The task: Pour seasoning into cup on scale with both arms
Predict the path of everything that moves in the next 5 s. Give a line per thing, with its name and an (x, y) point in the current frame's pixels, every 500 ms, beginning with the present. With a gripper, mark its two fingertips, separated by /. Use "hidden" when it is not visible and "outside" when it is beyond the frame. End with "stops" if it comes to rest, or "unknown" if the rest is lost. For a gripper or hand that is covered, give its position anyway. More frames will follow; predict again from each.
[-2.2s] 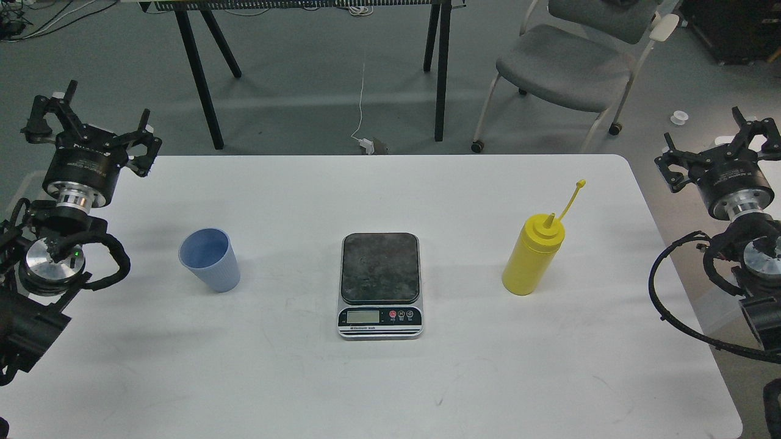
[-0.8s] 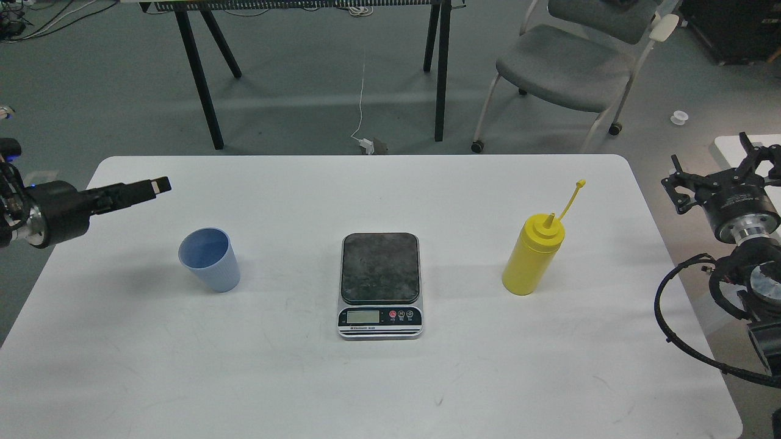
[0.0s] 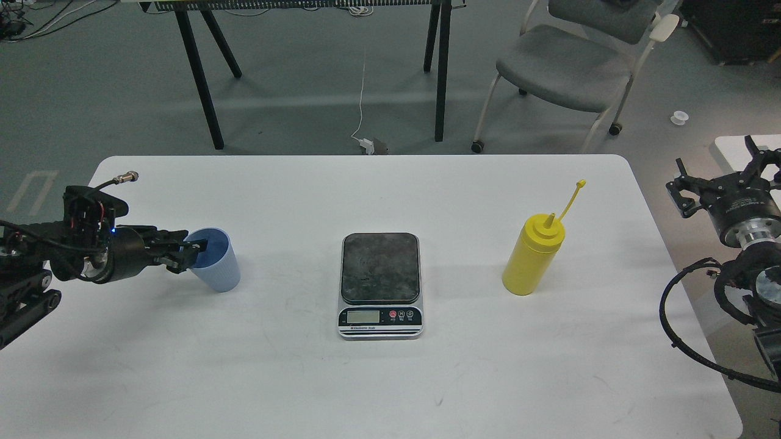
blue plastic cup: (210, 260) (257, 233) (374, 233) (382, 248) (379, 245) stops
robot's left gripper: (200, 241)/(196, 239) (232, 202)/(232, 202) (380, 220)/(379, 219) (375, 226)/(372, 223) (380, 235)/(364, 216) (398, 169)/(365, 158) outside outside outside outside/(197, 4) outside/(186, 2)
robot's right gripper: (747, 138)/(683, 157) (760, 144)/(694, 163) outside/(715, 162) outside/(720, 160) outside/(728, 159) outside/(752, 169) outside (774, 255)/(709, 274) (632, 301)/(580, 317) (586, 248)/(535, 263) (571, 246)/(522, 259)

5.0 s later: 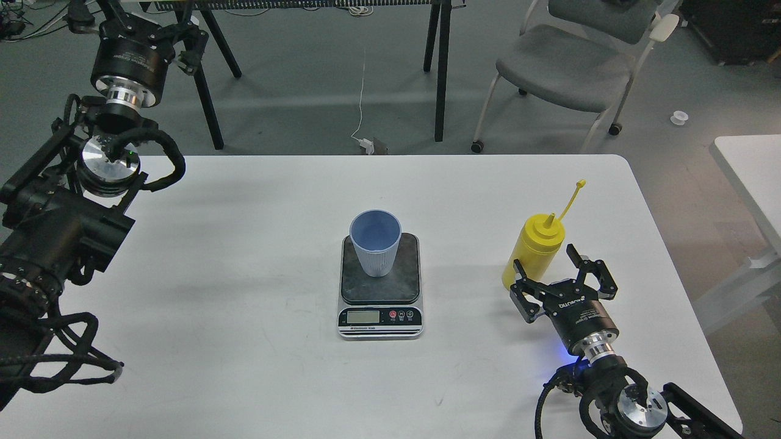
yellow squeeze bottle: (533, 254) (539, 249) (579, 211) (617, 124) (565, 57) (466, 74) (398, 106) (373, 124) (383, 124) (470, 79) (558, 132)
robot's left gripper: outside/(186, 2) outside/(187, 3) outside outside/(191, 9) (120, 16)/(185, 48) (133, 61)/(192, 88) (138, 63)/(197, 89) (139, 63)/(198, 90) (139, 63)/(198, 89) (140, 62)/(199, 89) (148, 63)/(207, 90)
robot's right gripper: (570, 246)/(521, 259) (549, 222)/(519, 229) (581, 185)/(554, 193) (635, 69)/(605, 88) (530, 32)/(517, 59) (392, 93)/(406, 104) (362, 133)/(379, 132) (340, 149)/(358, 143) (337, 157)/(355, 150) (440, 61)/(445, 81) (551, 97)/(530, 117)

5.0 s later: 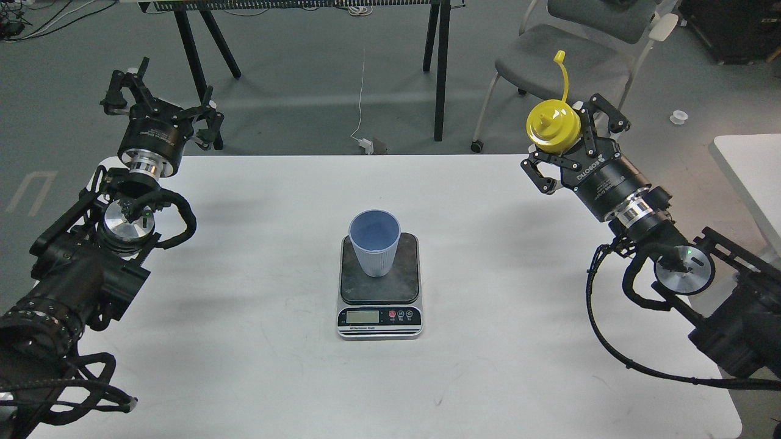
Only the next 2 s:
yellow squeeze bottle: (560, 133) (549, 183) (542, 227) (540, 254) (547, 255)
robot's right gripper: (552, 99)/(530, 119) (537, 182)/(514, 189) (540, 213)/(513, 219) (567, 225)/(517, 237) (589, 252)/(536, 265)

